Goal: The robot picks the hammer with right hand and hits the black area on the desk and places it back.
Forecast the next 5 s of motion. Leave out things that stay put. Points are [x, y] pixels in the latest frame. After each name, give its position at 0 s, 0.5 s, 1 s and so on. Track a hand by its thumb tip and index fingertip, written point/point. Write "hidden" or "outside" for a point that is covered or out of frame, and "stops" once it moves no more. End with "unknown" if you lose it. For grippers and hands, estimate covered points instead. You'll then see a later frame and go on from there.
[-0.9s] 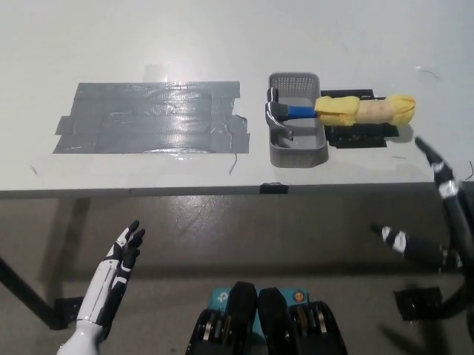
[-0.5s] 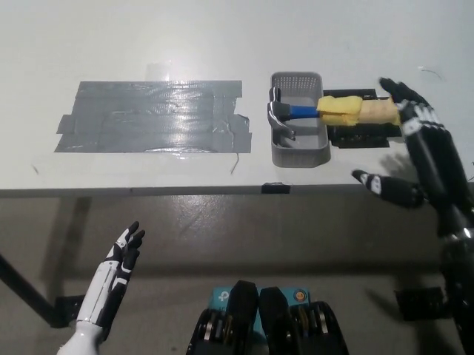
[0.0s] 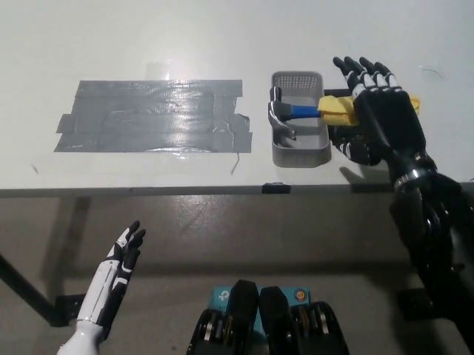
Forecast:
claw hammer with yellow-wrapped handle: [345, 111] [345, 111] [345, 111] [345, 111] [345, 111] [346, 113] [350, 117] [370, 95] [395, 84] [425, 98] [438, 106]
left robot hand: [139, 251]/[139, 221] [140, 250]/[140, 220] [141, 248]/[141, 219] [143, 245]/[142, 215] [144, 243]/[143, 212] [144, 241]/[143, 211] [144, 241]/[143, 210] [145, 239]/[144, 208] [146, 236]/[146, 206] [147, 233]/[146, 202] [147, 229]/[145, 198]
right robot hand: [333, 141]/[334, 59] [341, 138]/[335, 64] [350, 138]/[340, 72] [355, 129]/[341, 62] [348, 129]/[334, 65] [346, 129]/[335, 82] [351, 128]/[344, 103] [364, 118]/[361, 77] [382, 113]/[390, 64] [415, 128]/[427, 80] [434, 132]/[437, 92]

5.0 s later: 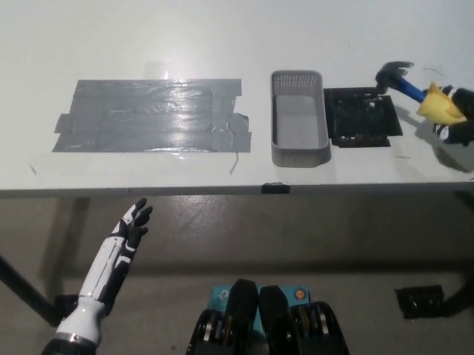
claw hammer with yellow-wrapped handle: [438, 106] [434, 66] [439, 35] hidden hidden [409, 134] [407, 107] [397, 79] [400, 108] stops
left robot hand: [147, 229]/[145, 198] [146, 225]/[144, 193] [146, 224]/[144, 192] [147, 224]/[144, 191] [147, 224]/[143, 190] [146, 223]/[143, 190] [145, 224]/[141, 191] [144, 229]/[139, 195] [142, 231]/[138, 197] [143, 223]/[139, 190] [145, 206]/[143, 175]
right robot hand: [434, 132]/[437, 92] [430, 98]/[427, 50] [429, 71]/[435, 21] [437, 22]/[446, 3] [417, 102]/[424, 72] [408, 165]/[406, 119] [403, 132]/[398, 88] [387, 88]/[373, 53] [404, 104]/[397, 51] outside outside

